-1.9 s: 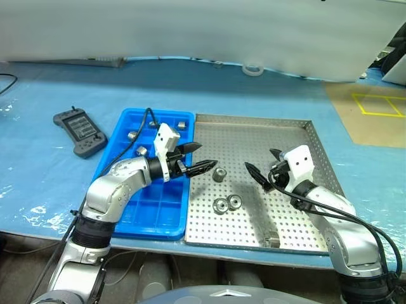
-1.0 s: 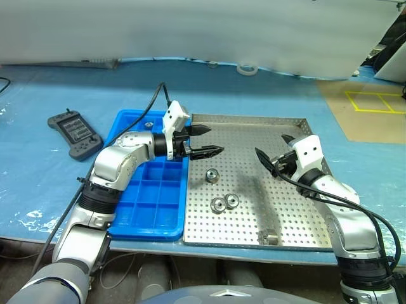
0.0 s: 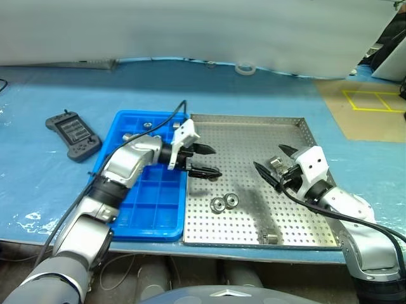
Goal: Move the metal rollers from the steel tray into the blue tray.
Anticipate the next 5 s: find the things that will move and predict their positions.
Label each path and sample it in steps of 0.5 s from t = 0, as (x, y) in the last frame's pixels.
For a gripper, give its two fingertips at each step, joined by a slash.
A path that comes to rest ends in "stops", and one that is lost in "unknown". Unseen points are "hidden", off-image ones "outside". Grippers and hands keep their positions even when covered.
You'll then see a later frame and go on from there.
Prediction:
metal roller: (214, 175) (209, 174) (208, 173) (206, 173) (206, 171) (212, 156) (195, 147) (152, 158) (134, 153) (138, 156) (134, 161)
metal roller: (218, 205) (216, 205) (213, 205) (213, 205) (212, 205) (212, 205) (216, 206) (232, 210) (236, 211) (235, 210) (230, 208)
metal roller: (231, 201) (229, 201) (226, 200) (225, 200) (225, 199) (225, 201) (230, 201) (247, 208) (251, 210) (250, 208) (244, 206)
metal roller: (275, 163) (272, 161) (269, 159) (268, 158) (267, 158) (268, 158) hidden hidden hidden hidden hidden
metal roller: (283, 172) (280, 170) (277, 169) (275, 168) (275, 168) (275, 168) hidden hidden hidden hidden (299, 185)
left gripper: (216, 151)/(222, 174) (223, 180)/(218, 205) (215, 165)/(213, 187) (215, 162)/(213, 184) (214, 166)/(212, 179) (220, 150)/(219, 162) (201, 138)/(204, 151) (157, 149)/(163, 160) (135, 146)/(145, 152) (131, 146)/(148, 156) (180, 125)/(190, 139)
right gripper: (278, 145)/(253, 161) (284, 165)/(258, 179) (287, 164)/(261, 179) (286, 164)/(260, 179) (285, 159)/(258, 175) (277, 154)/(252, 172) (240, 134)/(224, 160) (203, 131)/(193, 158) (199, 137)/(194, 165) (204, 138)/(199, 165) (229, 132)/(217, 158)

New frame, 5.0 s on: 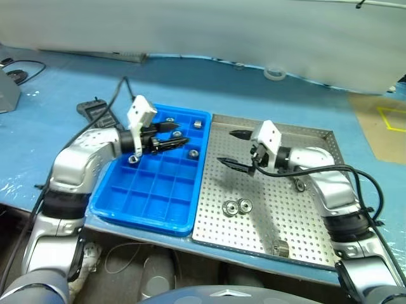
metal roller: (134, 161) (106, 174) (103, 178) (101, 179) (100, 180) hidden (100, 181) (92, 186) (84, 191) stops
metal roller: (230, 208) (214, 205) (212, 205) (211, 206) (211, 206) (213, 208) (211, 207) (205, 207) (199, 206) (200, 205) (207, 189)
metal roller: (244, 206) (226, 200) (225, 206) (225, 208) (225, 208) (227, 210) (225, 209) (219, 208) (214, 207) (214, 208) (221, 191)
metal roller: hidden (270, 160) (265, 158) (264, 158) (264, 158) (267, 159) (264, 158) (256, 155) (248, 153) stops
metal roller: (299, 185) (278, 170) (273, 167) (272, 167) (271, 167) (275, 168) (272, 166) (264, 163) (256, 161) stops
left gripper: (180, 125)/(190, 139) (223, 176)/(224, 190) (223, 192)/(223, 207) (222, 194)/(223, 202) (231, 180)/(232, 185) (224, 173)/(221, 181) (219, 189)/(215, 198) (220, 195)/(209, 217) (217, 197)/(203, 224) (213, 199)/(203, 220) (217, 184)/(212, 201)
right gripper: (229, 132)/(217, 158) (276, 151)/(252, 170) (281, 155)/(256, 174) (281, 155)/(256, 174) (280, 155)/(255, 174) (282, 161)/(257, 181) (282, 177)/(257, 197) (284, 182)/(258, 200) (286, 182)/(259, 200) (285, 179)/(258, 197) (277, 163)/(252, 183)

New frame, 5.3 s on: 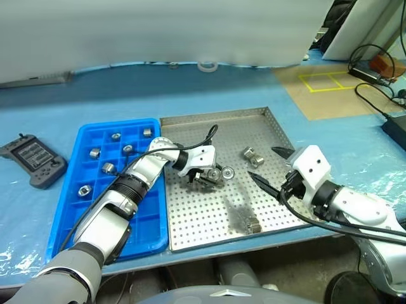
metal roller: (84, 191) (104, 179) (111, 175) (113, 174) (113, 174) (113, 174) hidden hidden hidden hidden hidden
metal roller: (214, 175) (222, 165) (225, 167) (227, 166) (228, 168) (230, 170) (217, 156) (199, 133) (175, 134) (145, 152) (143, 166)
metal roller: (228, 173) (237, 162) (241, 165) (243, 166) (244, 171) (247, 174) (255, 165) (267, 151) (252, 143) (237, 139) (233, 140)
metal roller: (249, 153) hidden hidden hidden hidden (277, 163) (280, 164) hidden hidden hidden hidden
metal roller: (257, 161) hidden hidden hidden hidden hidden hidden hidden (286, 175) hidden hidden
left gripper: (223, 168)/(219, 186) (231, 158)/(231, 176) (235, 160)/(233, 178) (238, 159)/(236, 176) (240, 161)/(237, 179) (242, 164)/(238, 182) (228, 151)/(227, 167) (206, 128)/(213, 140) (178, 126)/(188, 139) (146, 142)/(158, 155) (144, 153)/(158, 170)
right gripper: (271, 148)/(247, 171) (245, 152)/(233, 182) (243, 153)/(234, 179) (242, 157)/(236, 177) (245, 162)/(240, 179) (247, 165)/(241, 182) (256, 156)/(248, 172) (270, 144)/(259, 156) (257, 137)/(244, 148) (241, 133)/(230, 144) (237, 134)/(226, 145)

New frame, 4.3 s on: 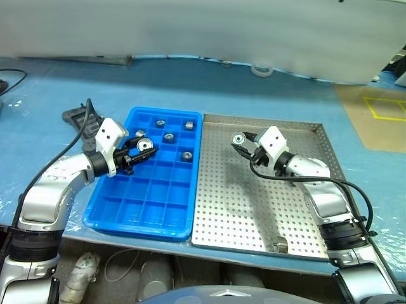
metal roller: hidden hidden hidden (132, 163) hidden hidden hidden (123, 167) stops
metal roller: (145, 146) (144, 160) (142, 175) (141, 187) (138, 189) (136, 191) hidden hidden hidden hidden hidden
metal roller: (238, 138) (234, 139) (231, 140) (228, 141) (231, 138) (232, 136) (233, 138) (231, 135) (231, 134) (229, 134) (227, 134)
left gripper: (147, 137)/(158, 149) (145, 149)/(158, 164) (143, 160)/(158, 179) (141, 168)/(157, 189) (186, 147)/(198, 166) (219, 134)/(229, 149) (231, 131)/(242, 143) (232, 129)/(242, 136) (237, 128)/(248, 133) (236, 128)/(245, 133) (235, 129)/(243, 132)
right gripper: (243, 132)/(231, 144) (239, 133)/(228, 145) (235, 134)/(225, 146) (232, 135)/(222, 147) (234, 131)/(224, 143) (235, 128)/(225, 142) (236, 131)/(228, 146) (234, 127)/(225, 143) (234, 127)/(225, 143) (235, 123)/(223, 143) (235, 120)/(221, 143)

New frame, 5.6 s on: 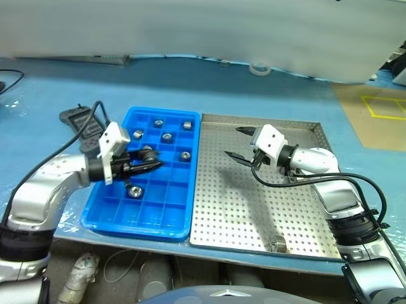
metal roller: hidden (135, 161) (139, 159) (137, 160) (126, 164) (110, 171) hidden hidden hidden hidden hidden
metal roller: (135, 192) (145, 186) (148, 185) (146, 184) hidden hidden hidden hidden hidden hidden (126, 197)
metal roller: (148, 159) (116, 189) (108, 197) (117, 200) hidden hidden hidden hidden hidden hidden hidden
metal roller: hidden hidden hidden hidden hidden (269, 160) (269, 159) (269, 159) (267, 159) (257, 154) (237, 144)
metal roller: (291, 179) hidden hidden hidden hidden (277, 169) (277, 169) (277, 169) (274, 169) (265, 164) (249, 154)
left gripper: (157, 152)/(164, 163) (125, 179)/(132, 190) (115, 184)/(122, 194) (132, 156)/(143, 171) (169, 142)/(177, 156) (213, 146)/(219, 159) (223, 143)/(230, 156) (223, 141)/(232, 153) (224, 142)/(233, 154) (216, 141)/(224, 151) (214, 130)/(222, 133)
right gripper: (235, 129)/(224, 151) (212, 133)/(206, 158) (208, 135)/(200, 159) (213, 135)/(206, 158) (239, 141)/(228, 163) (278, 152)/(261, 171) (291, 155)/(271, 169) (291, 160)/(272, 170) (281, 167)/(269, 175) (271, 161)/(262, 170) (252, 149)/(245, 160)

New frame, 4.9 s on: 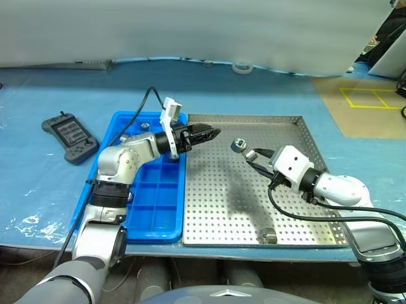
metal roller: hidden hidden hidden (99, 217) (99, 217) (99, 217) hidden (101, 215) (105, 210) stops
metal roller: (239, 145) (234, 142) (232, 139) (230, 135) (231, 135) (231, 128) (188, 112) (166, 155) (157, 179) (157, 175) (158, 172)
metal roller: (250, 155) (246, 152) (244, 149) (242, 146) (242, 146) (240, 139) (245, 149) (244, 141) (242, 140) (241, 142) (241, 145)
left gripper: (213, 127)/(221, 130) (220, 141)/(225, 143) (223, 140)/(228, 143) (232, 133)/(237, 137) (233, 132)/(239, 135) (233, 125)/(238, 128) (192, 109)/(196, 112) (169, 149)/(174, 158) (159, 171)/(165, 184) (159, 166)/(165, 179) (159, 162)/(165, 174)
right gripper: (253, 149)/(246, 161) (248, 145)/(243, 157) (246, 143)/(241, 156) (244, 139)/(238, 151) (244, 139)/(238, 152) (244, 133)/(237, 146) (249, 143)/(241, 154) (248, 136)/(239, 147) (247, 137)/(238, 145) (247, 139)/(238, 148) (246, 141)/(237, 150)

